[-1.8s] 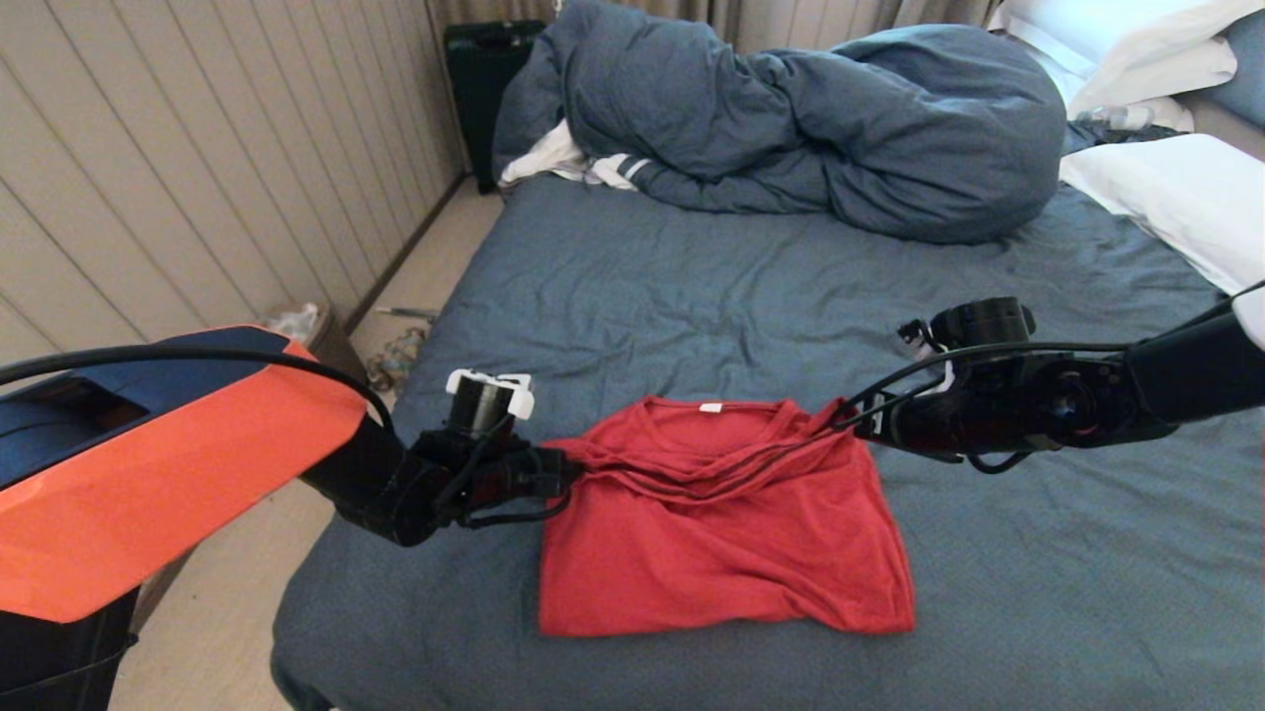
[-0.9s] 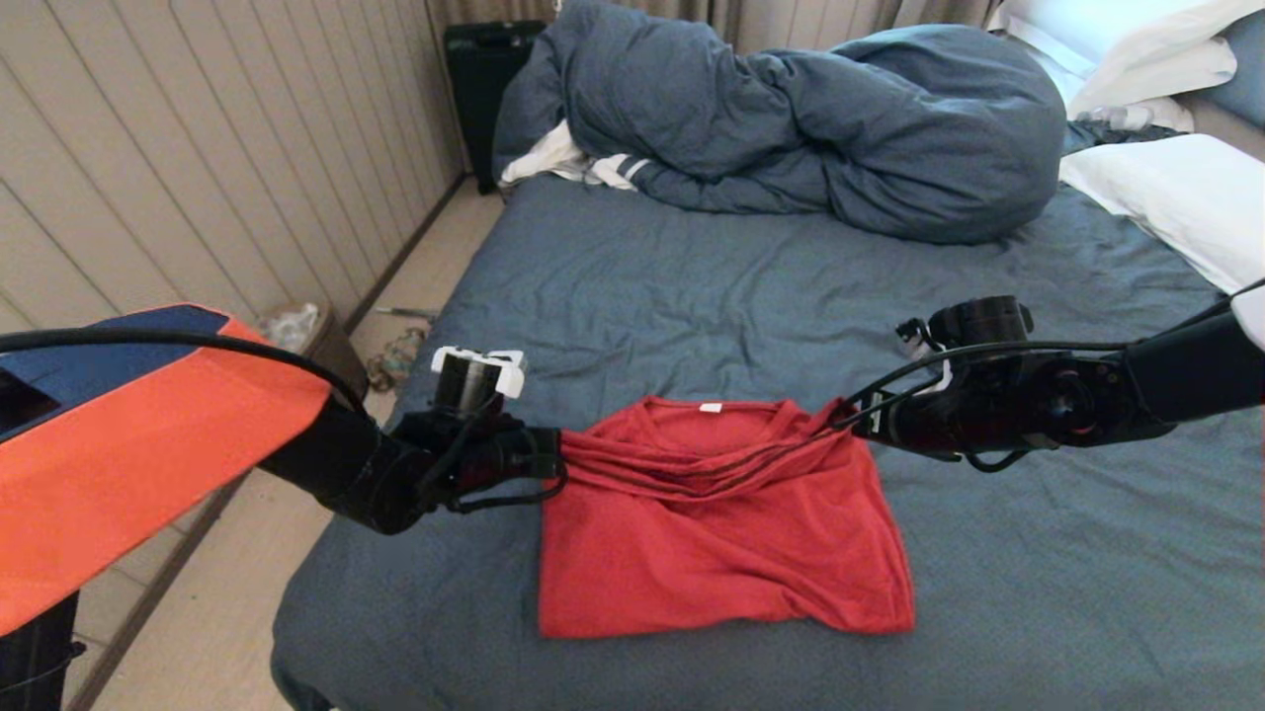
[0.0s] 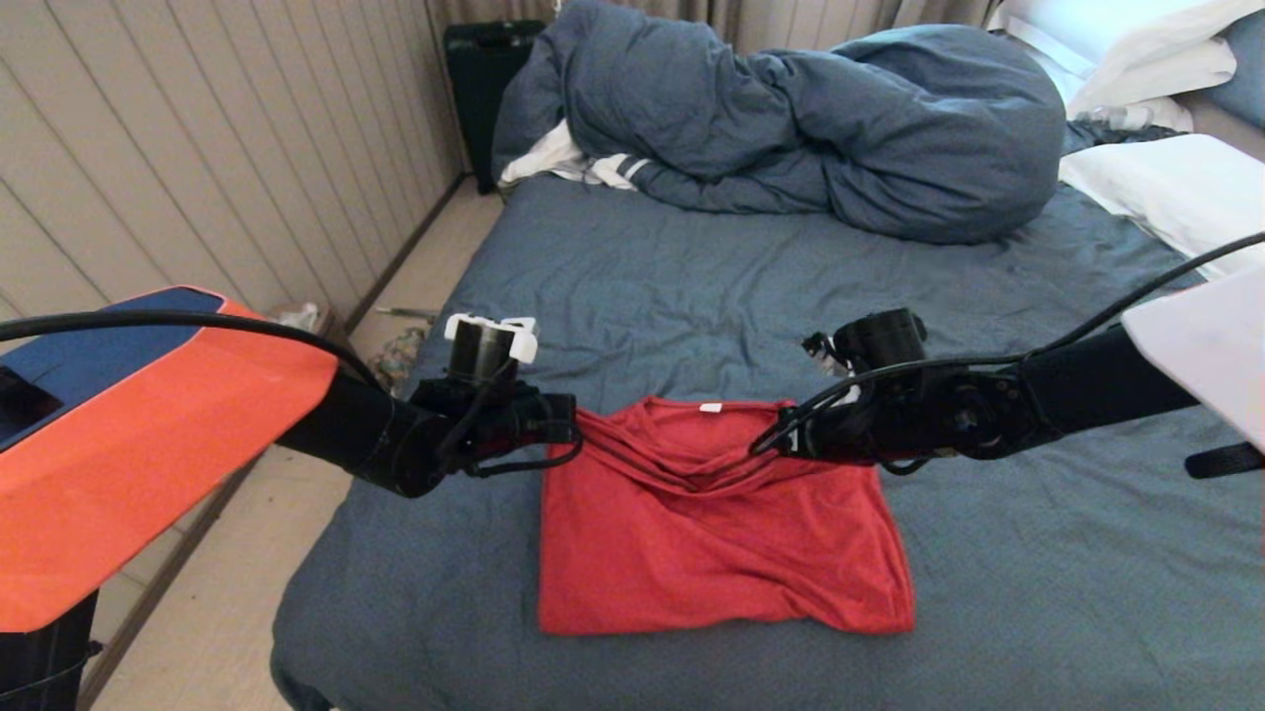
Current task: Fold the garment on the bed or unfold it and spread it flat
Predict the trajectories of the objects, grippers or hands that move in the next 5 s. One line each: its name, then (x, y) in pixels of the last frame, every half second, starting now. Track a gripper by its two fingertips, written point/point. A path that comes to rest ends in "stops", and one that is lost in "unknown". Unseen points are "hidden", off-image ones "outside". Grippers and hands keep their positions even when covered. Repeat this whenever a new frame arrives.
robot's left gripper: (560, 408)/(561, 408) (551, 405)/(552, 405) (554, 394)/(555, 394) (554, 389)/(555, 389) (551, 390)/(552, 390) (552, 395)/(553, 395) (552, 399)/(553, 399) (540, 404)/(560, 403) (516, 403)/(570, 402) (602, 426)/(603, 426) (617, 451)/(618, 451)
robot's right gripper: (771, 447)/(774, 447) (732, 468)/(734, 468) (732, 458)/(734, 458) (716, 495)/(718, 495) (702, 475)/(704, 474) (702, 431)/(703, 431) (703, 422)/(705, 422) stops

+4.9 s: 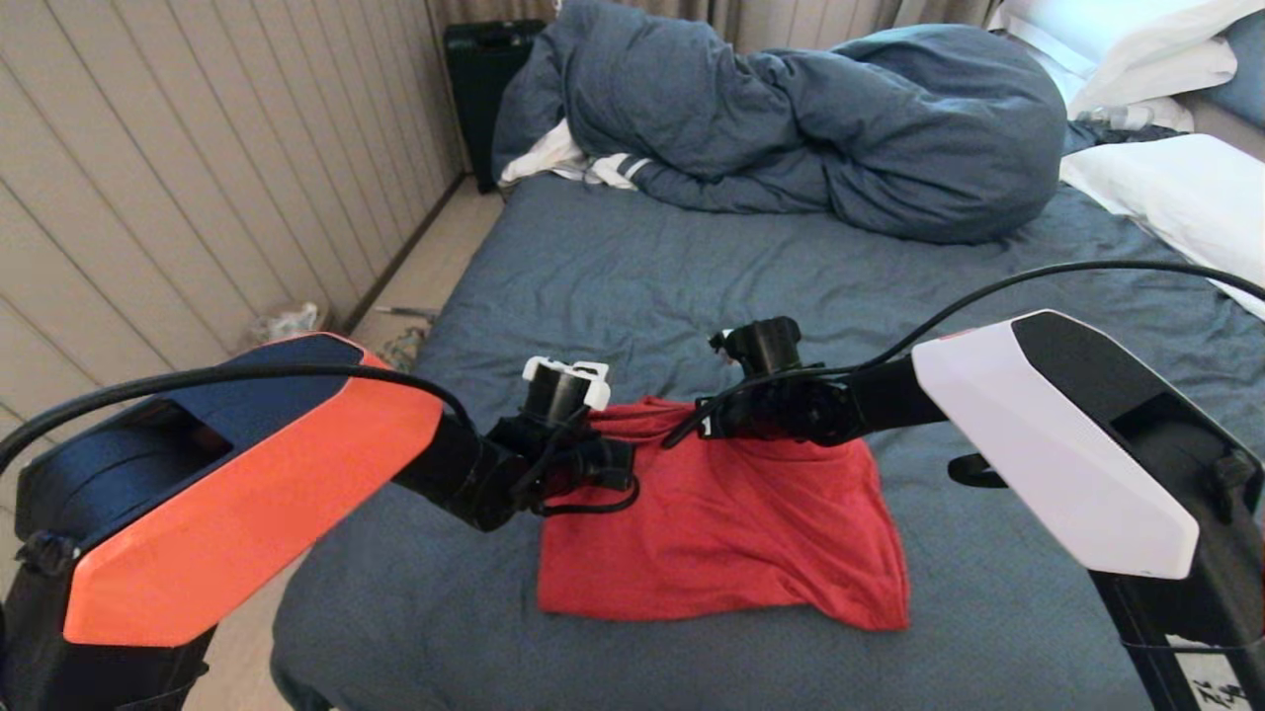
robot's left gripper: (616, 450)/(618, 450) (620, 442)/(621, 442) (604, 404)/(605, 405) (594, 386)/(595, 386) (601, 417)/(602, 417) (625, 428)/(626, 428) (599, 410)/(600, 410) (597, 391)/(598, 391) (578, 387)/(579, 387) stops
robot's right gripper: (706, 416)/(708, 415) (707, 417)/(709, 416) (708, 417)/(710, 417) (708, 411)/(710, 411) (708, 409)/(710, 409) (712, 409)/(714, 409) (710, 408)/(713, 408) (712, 404)/(714, 404) (729, 383)/(731, 383) (788, 371)/(790, 371) (821, 390)/(824, 390)

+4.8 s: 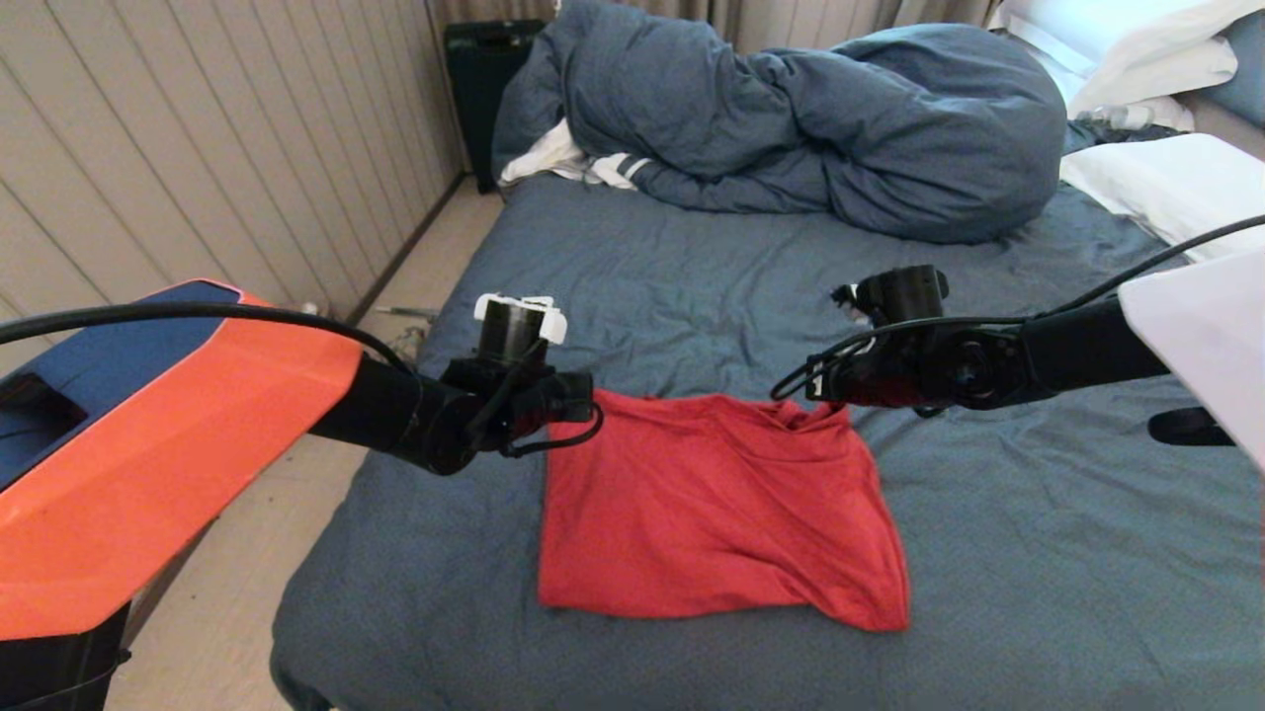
robot's left gripper: (569, 386)/(570, 386) (572, 389)/(573, 389) (570, 391)/(572, 391) (570, 391)/(571, 391) (570, 390)/(571, 390) (571, 389)/(572, 389) (571, 388)/(572, 388) (562, 380)/(563, 380) (529, 400)/(530, 400) (521, 409)/(523, 409) (523, 411)/(525, 411)
robot's right gripper: (814, 383)/(816, 383) (832, 390)/(835, 390) (886, 426)/(888, 426) (875, 439)/(878, 439) (842, 432)/(844, 432) (816, 413)/(819, 413) (808, 405)/(810, 405) (830, 386)/(832, 386) (873, 439)/(876, 440) (876, 469)/(879, 469) (868, 477)/(880, 478)

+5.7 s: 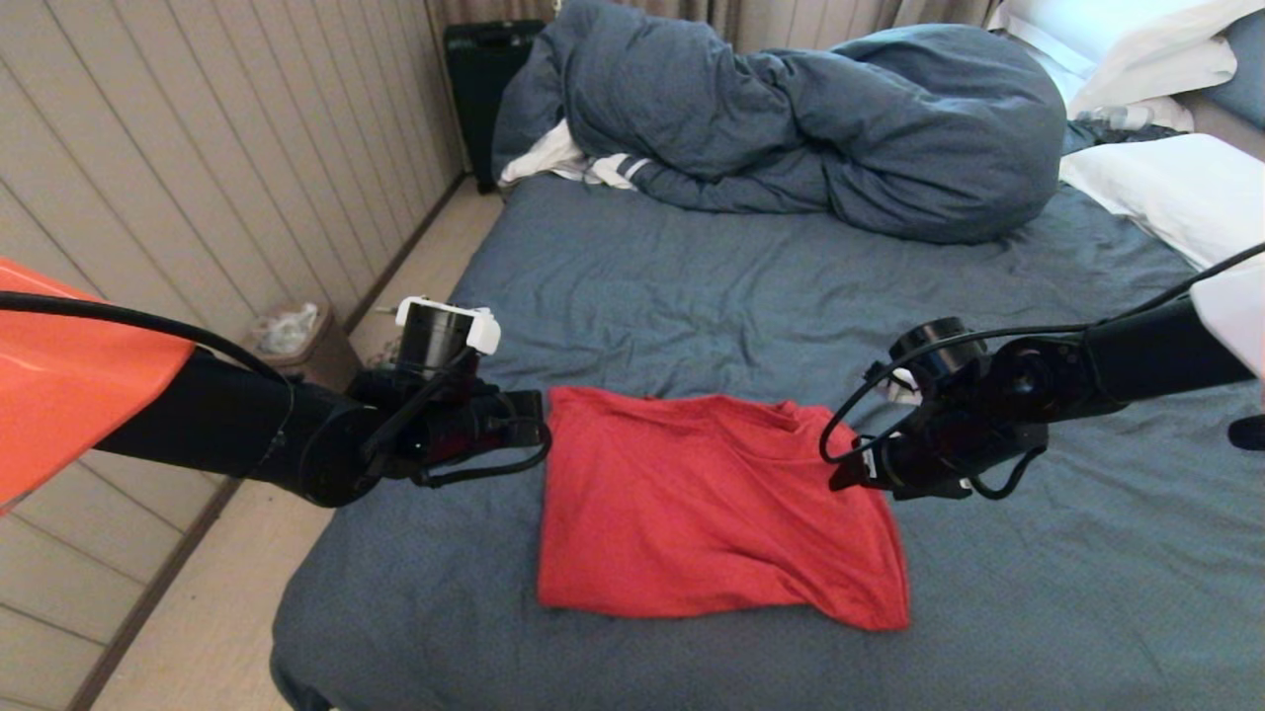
red shirt: (718, 510) (718, 510) (716, 510) (714, 509) (716, 505) (731, 502) (749, 500) (767, 499) (779, 498) (747, 503) (719, 508)
robot's right gripper: (830, 488)/(892, 493) (805, 501)/(876, 507) (780, 511)/(855, 514) (788, 518)/(820, 518) (814, 496)/(820, 497) (846, 487)/(853, 488) (892, 485)/(899, 486) (918, 474)/(925, 475) (843, 454)/(850, 453) (759, 449)/(766, 447) (703, 467)/(710, 464)

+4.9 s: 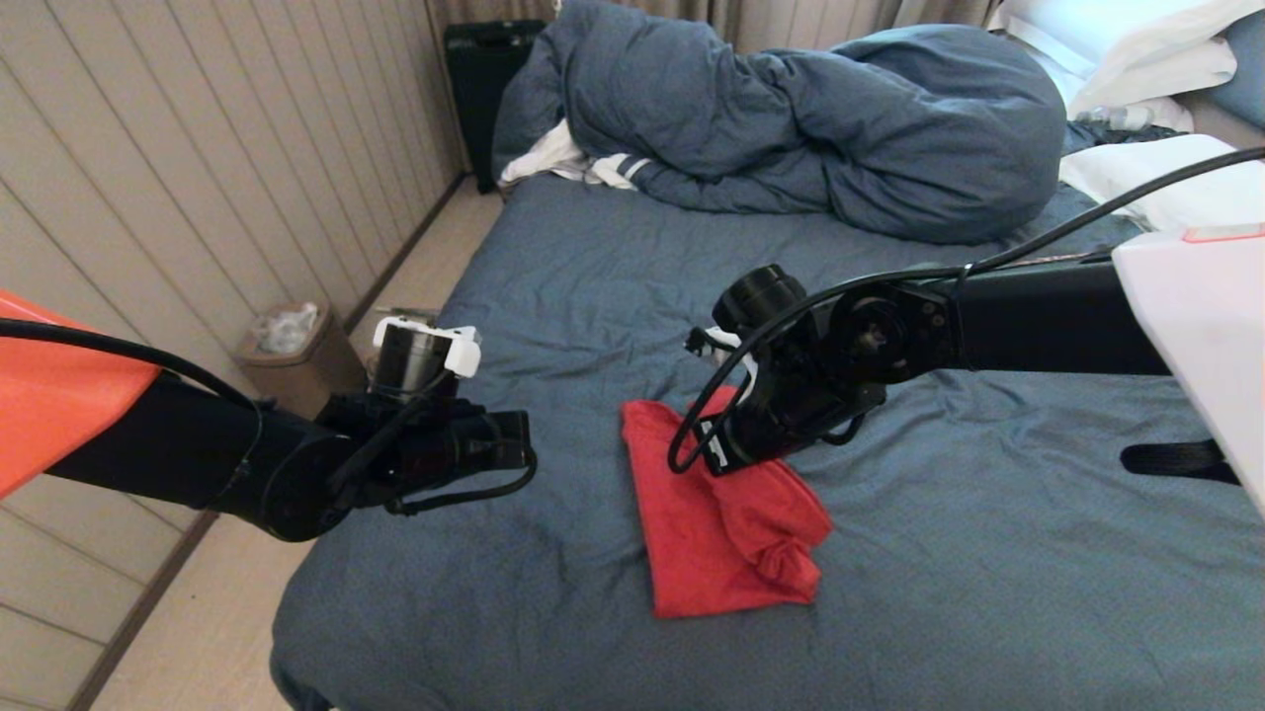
robot's right gripper: (708, 465)/(714, 462) (685, 481)/(692, 479) (648, 496)/(696, 474) (693, 454)/(730, 441) (773, 509)/(775, 508) (747, 530)/(750, 529) (711, 571)/(714, 569) (675, 585)/(678, 583) (683, 548)/(686, 546) (736, 483)/(739, 482) (740, 456)/(742, 456)

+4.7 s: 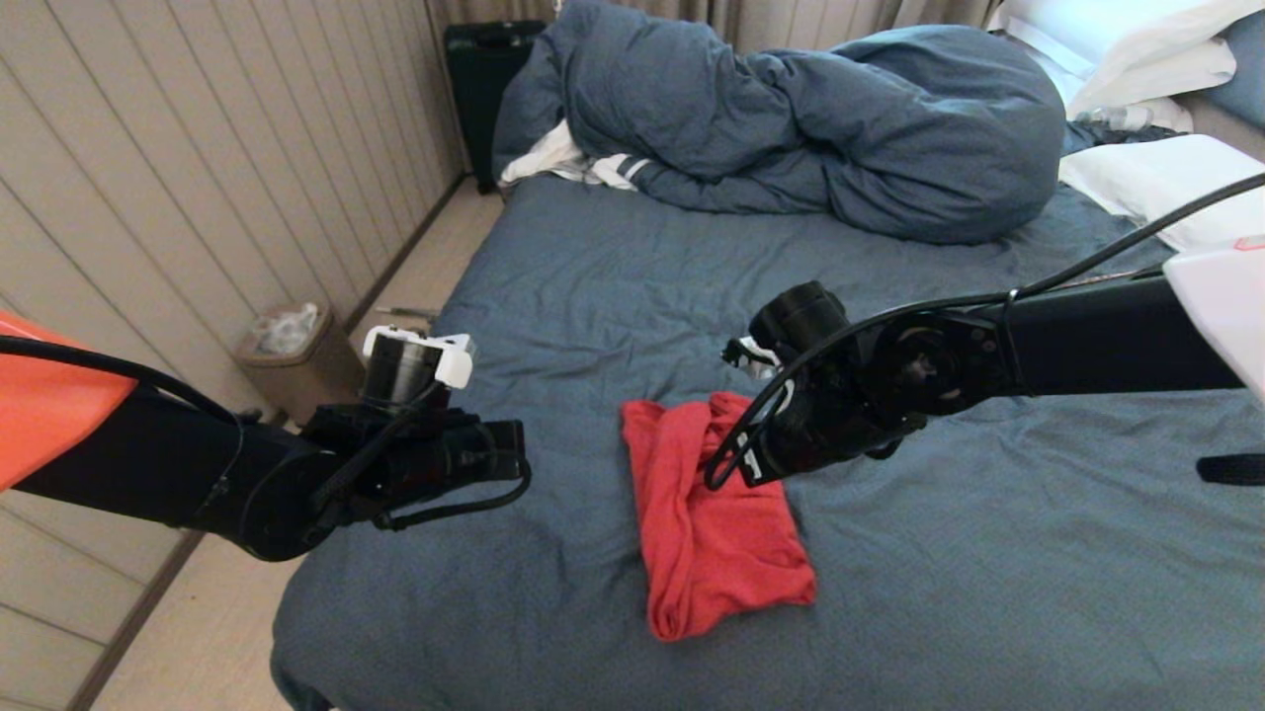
robot's left gripper: (510, 441)/(511, 441) (510, 442)/(511, 442) (510, 444)/(512, 444) (511, 442)/(512, 442) (511, 440)/(512, 440) (517, 422)/(519, 422) (636, 451)/(638, 452) (649, 529)/(651, 530) (639, 529)/(641, 529) (619, 508)/(620, 508) (595, 480)/(596, 480)
robot's right gripper: (747, 468)/(750, 467) (732, 454)/(734, 454) (700, 448)/(702, 447) (653, 425)/(656, 424) (618, 431)/(620, 431) (620, 389)/(623, 388) (730, 451)/(733, 450) (767, 518)/(769, 518) (772, 547)/(775, 546) (800, 566)/(802, 566) (816, 564)/(819, 564)

